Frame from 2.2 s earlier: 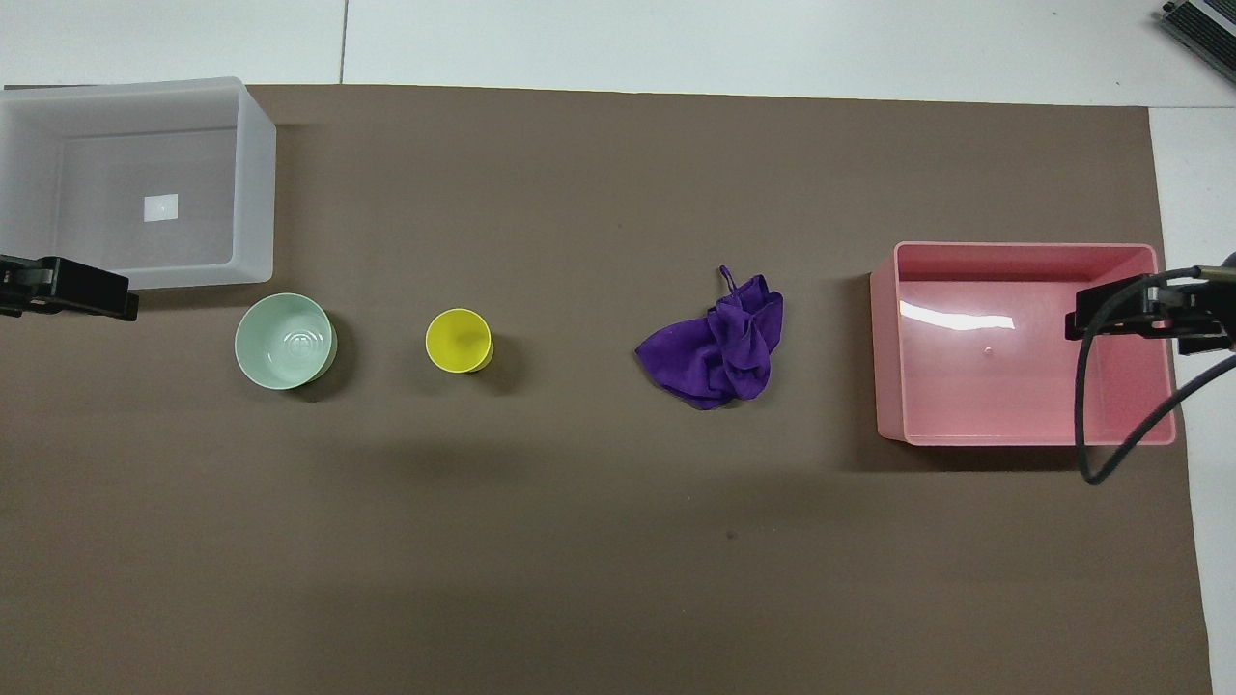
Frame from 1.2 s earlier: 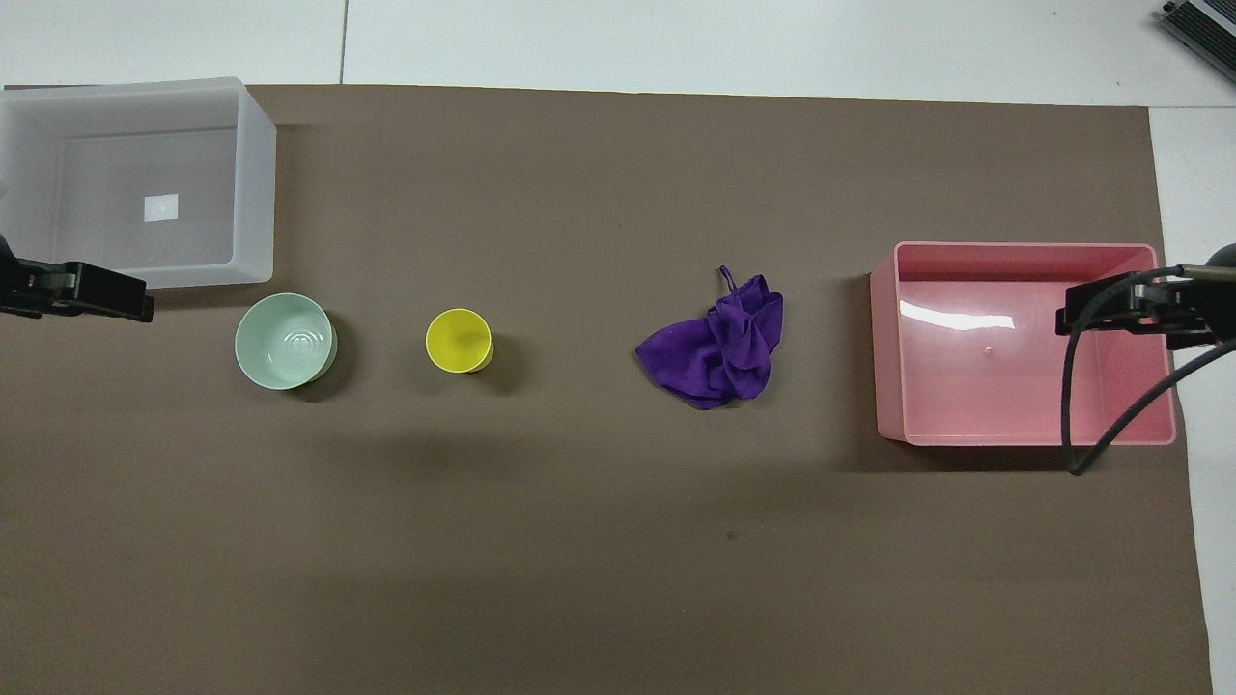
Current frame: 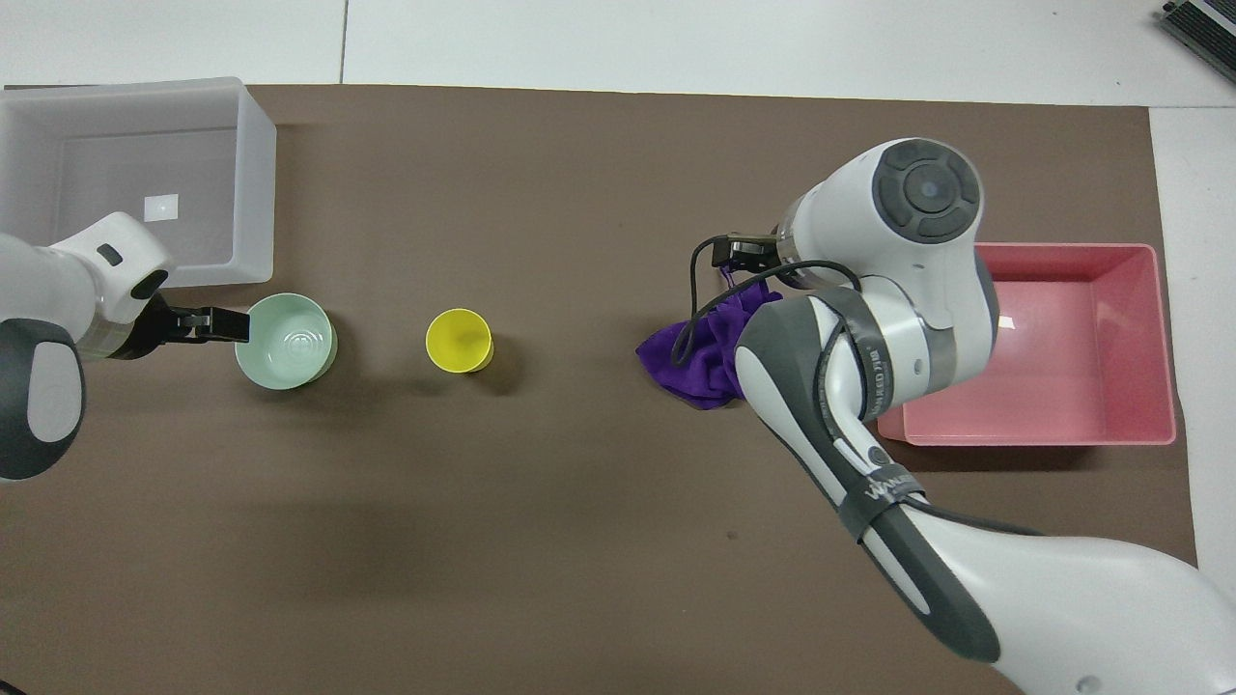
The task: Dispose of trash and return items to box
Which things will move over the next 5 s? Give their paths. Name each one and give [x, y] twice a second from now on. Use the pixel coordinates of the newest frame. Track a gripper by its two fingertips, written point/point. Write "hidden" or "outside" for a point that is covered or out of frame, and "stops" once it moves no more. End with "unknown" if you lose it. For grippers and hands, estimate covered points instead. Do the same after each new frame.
pale green bowl: [286, 342] [286, 342] [286, 342] [295, 330] [243, 286] [168, 220] [153, 160] [166, 162] [177, 177] stops
purple cloth: [717, 347] [717, 347] [717, 347] [713, 349] [757, 345] [862, 338] [1062, 336] [1025, 364] [985, 371] [976, 369] [975, 367]
robot's left gripper: [241, 330]/[164, 332] [276, 334]/[205, 338] [278, 337]/[243, 341] [258, 332]/[255, 332] [210, 291]/[207, 291] [127, 230]/[124, 231] [112, 174]/[109, 174] [126, 174]/[124, 175] [143, 194]/[141, 194] [147, 163]/[93, 177] [187, 168]/[107, 175]
robot's right gripper: [803, 272]/[730, 264] [792, 316]/[725, 314] [768, 327]/[702, 327] [744, 338]/[728, 338] [755, 317]/[750, 316] [895, 311]/[889, 309] [1109, 308]/[1102, 306] [1066, 341]/[1061, 339] [1007, 348]/[1000, 346] [1032, 324]/[975, 312] [1098, 312]/[1005, 298]

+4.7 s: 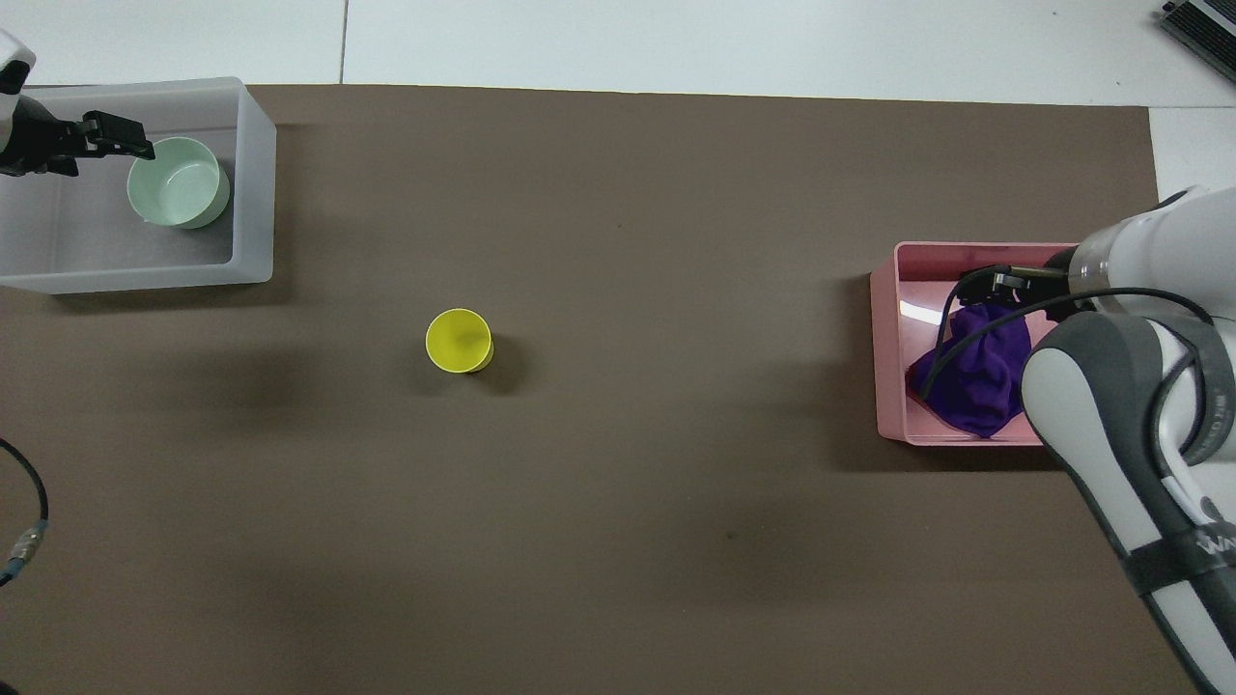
yellow cup: [460, 342] [460, 342] [460, 342] [460, 342] [454, 332] [379, 271] [239, 195] [160, 163] [153, 160] [163, 173] [167, 181]
robot's left gripper: [144, 149]/[72, 164] [238, 196]/[157, 199] [412, 280]/[337, 280] [450, 330]/[382, 329] [440, 335]/[432, 334] [370, 274]/[367, 274] [182, 184]/[180, 184] [105, 155]/[103, 155] [113, 167]/[111, 167] [134, 176]/[130, 177] [138, 154]/[74, 163]
robot's right gripper: [1044, 310]/[965, 297] [1143, 318]/[1043, 305] [1178, 335]/[1071, 325] [1191, 343]/[1081, 333] [1192, 344]/[1082, 333] [1193, 342]/[1083, 332] [1195, 351]/[1083, 341] [1194, 357]/[1086, 344] [1212, 359]/[1102, 345] [1210, 357]/[1100, 343] [1201, 362]/[1092, 349]

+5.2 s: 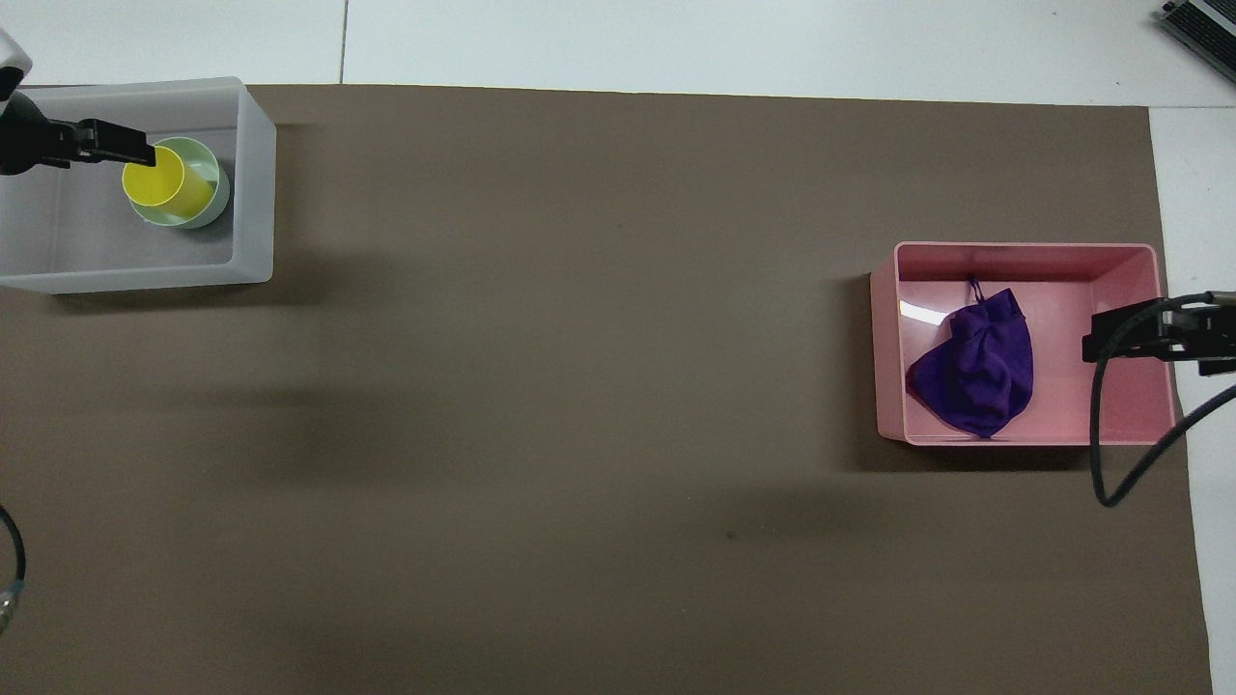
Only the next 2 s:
robot's left gripper: [144, 153]/[63, 155] [212, 231]/[120, 218] [197, 286]/[94, 270] [163, 303]/[58, 291] unknown

